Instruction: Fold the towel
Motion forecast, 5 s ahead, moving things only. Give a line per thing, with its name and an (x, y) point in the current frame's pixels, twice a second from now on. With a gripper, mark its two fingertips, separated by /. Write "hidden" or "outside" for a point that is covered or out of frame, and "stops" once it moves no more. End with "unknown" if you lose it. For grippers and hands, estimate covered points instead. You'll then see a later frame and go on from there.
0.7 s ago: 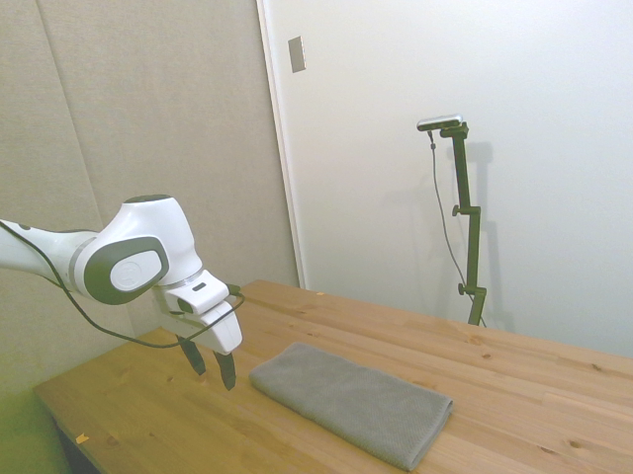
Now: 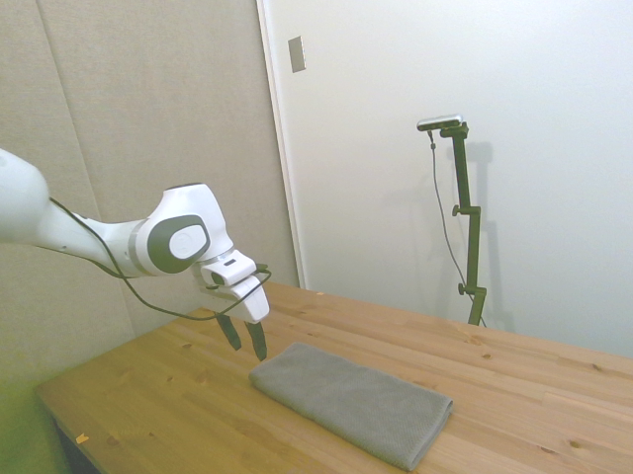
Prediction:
gray towel: (355, 401) (355, 401) (355, 401) (355, 401) (355, 401) (355, 401) (355, 401) (354, 399) (352, 396) (354, 390) (367, 390)
gripper: (260, 357)/(237, 347) (274, 342)/(258, 344) (275, 341)/(261, 349) (272, 348)/(258, 356) (287, 355)/(273, 364) (297, 357)/(282, 365) (294, 361)/(282, 367) (289, 365)/(283, 368) (288, 353)/(288, 354) (299, 327)/(299, 327) (331, 334)/(331, 334)

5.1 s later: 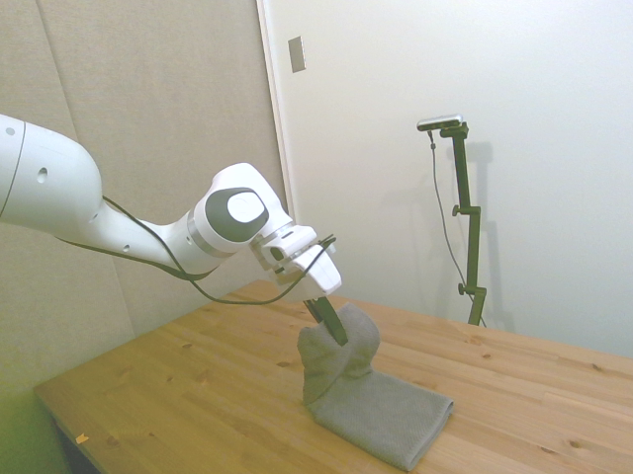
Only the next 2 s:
gray towel: (370, 391) (384, 401) (390, 408) (396, 415) (402, 422)
gripper: (338, 338)/(338, 338) (375, 365)/(374, 365) (394, 377)/(394, 377) (406, 382)/(400, 379) (378, 384)/(358, 372)

